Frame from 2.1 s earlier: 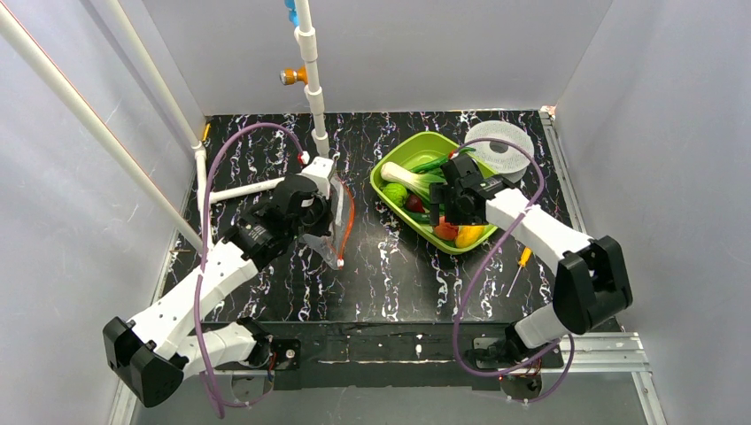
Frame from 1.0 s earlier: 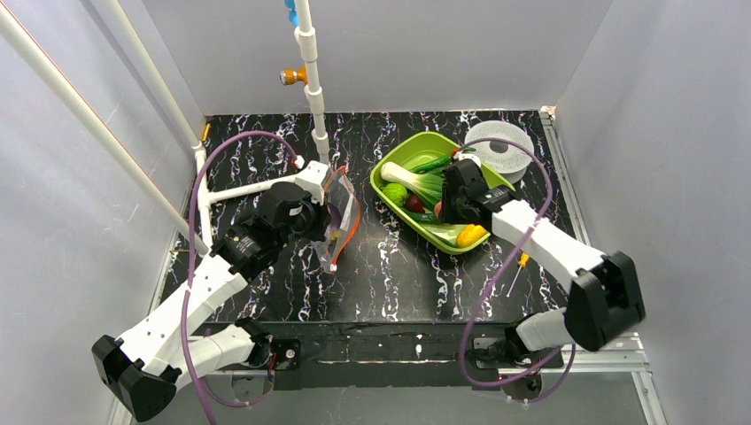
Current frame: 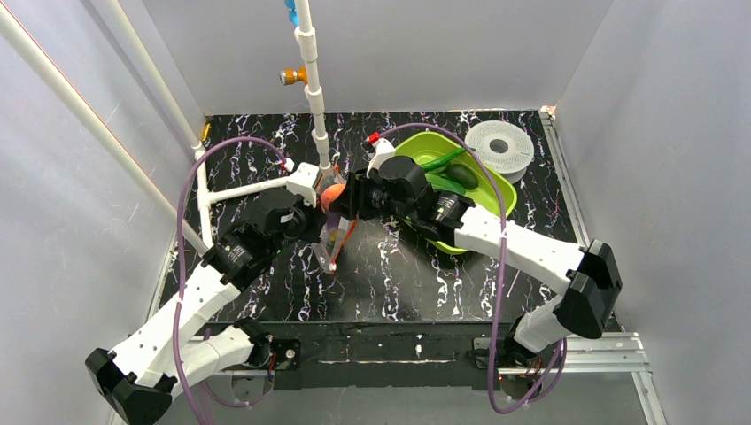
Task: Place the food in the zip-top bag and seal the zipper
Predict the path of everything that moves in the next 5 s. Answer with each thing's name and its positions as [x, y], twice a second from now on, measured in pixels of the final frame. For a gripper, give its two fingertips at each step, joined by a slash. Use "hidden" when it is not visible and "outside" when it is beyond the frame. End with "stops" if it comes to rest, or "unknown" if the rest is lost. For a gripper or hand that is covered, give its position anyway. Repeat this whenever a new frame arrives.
round orange-red fruit: [333, 197] [332, 203] [330, 211] stops
yellow fruit: [466, 237] [466, 237] [466, 237] [467, 237] [468, 235] [466, 233] [471, 221] [415, 219] [365, 217] [344, 214] [337, 231]
robot's right gripper: [331, 205]/[345, 202] [331, 202]/[353, 199] [335, 200]/[364, 195] [423, 204]/[457, 207] [453, 210]/[484, 226] [456, 226]/[477, 237] [469, 213]/[485, 222] [403, 225]/[414, 227] [345, 227]/[351, 224] [336, 204]/[348, 208] [336, 204]/[359, 207]

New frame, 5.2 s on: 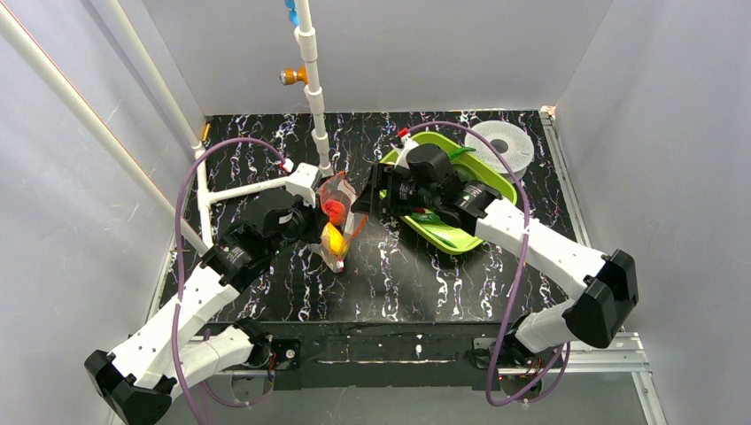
dark green cucumber: [437, 218] [437, 218] [437, 218] [438, 217] [440, 217] [447, 215] [402, 219] [355, 210] [347, 217] [344, 221] [343, 222]
robot's right gripper: [351, 207]/[375, 208] [423, 199]/[455, 208] [442, 211]/[463, 234] [444, 206]/[459, 225] [459, 212]/[464, 219] [473, 204]/[479, 209] [398, 188]/[406, 187] [331, 167]/[342, 161] [330, 193]/[339, 187] [324, 225]/[354, 204] [385, 207]/[419, 201]

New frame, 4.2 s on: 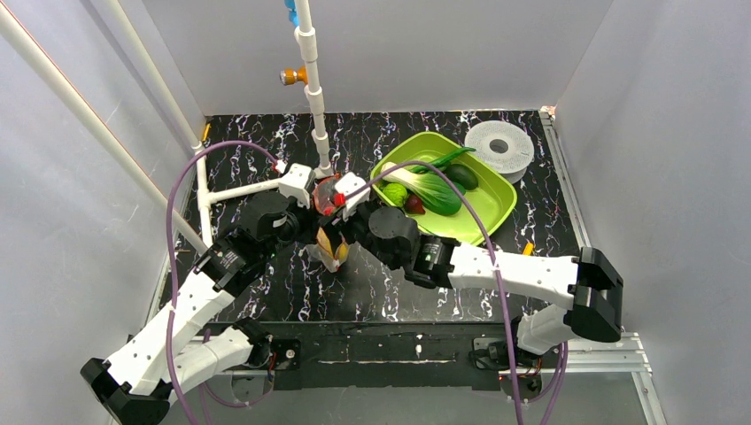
robot's right gripper: [318, 217]/[344, 194] [331, 218]/[363, 199] [409, 206]/[444, 204] [458, 201]/[488, 193] [468, 174]/[488, 165] [457, 176]/[472, 168] [455, 181]/[471, 173] [461, 176]/[462, 175] [459, 170]/[474, 165] [453, 173]/[469, 167] [453, 173]/[468, 167]

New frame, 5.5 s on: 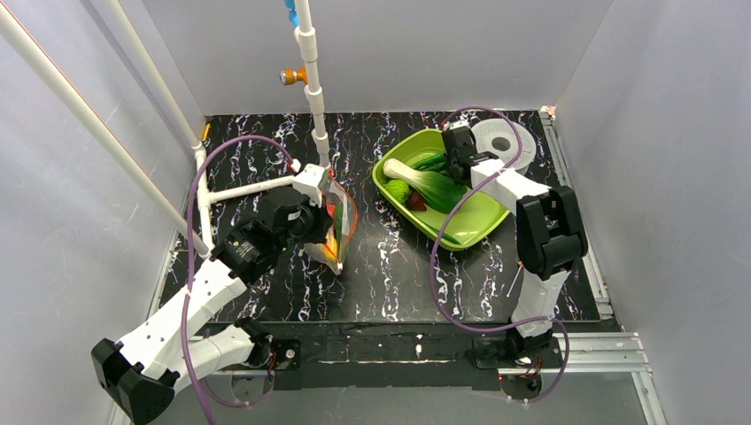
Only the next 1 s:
robot's right gripper: [470, 175]/[471, 175] [455, 164]/[475, 157] [452, 172]/[471, 165]

